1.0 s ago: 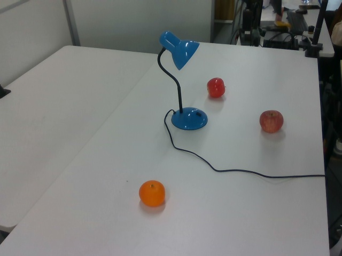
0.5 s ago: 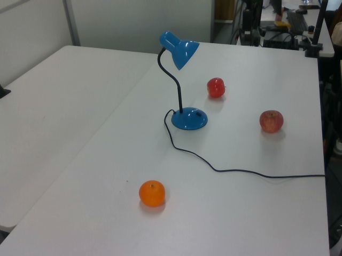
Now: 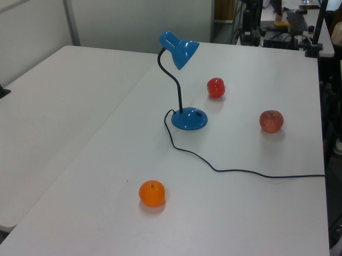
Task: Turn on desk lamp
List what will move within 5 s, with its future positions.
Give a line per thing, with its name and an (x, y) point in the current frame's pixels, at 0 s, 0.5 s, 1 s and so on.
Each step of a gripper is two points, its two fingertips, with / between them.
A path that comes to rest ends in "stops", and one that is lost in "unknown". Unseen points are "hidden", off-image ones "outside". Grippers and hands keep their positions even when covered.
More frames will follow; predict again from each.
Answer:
gripper: (253, 30)/(248, 41) (253, 32)/(249, 42) (250, 40)/(250, 40) (246, 52)/(246, 52) (235, 79)/(235, 79) (219, 99)/(219, 100) (205, 110)/(205, 110) (200, 113)/(200, 113) stops

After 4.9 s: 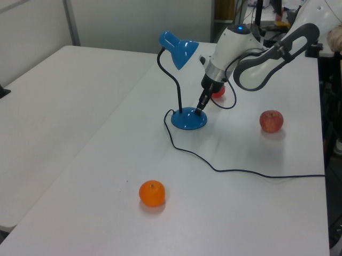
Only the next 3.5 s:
gripper: (198, 113)/(197, 113) (196, 113)/(196, 113) (195, 112)/(195, 112) (208, 108)/(208, 108) (233, 89)/(233, 89) (244, 59)/(244, 59) (251, 38)/(249, 42) (252, 30)/(248, 41)

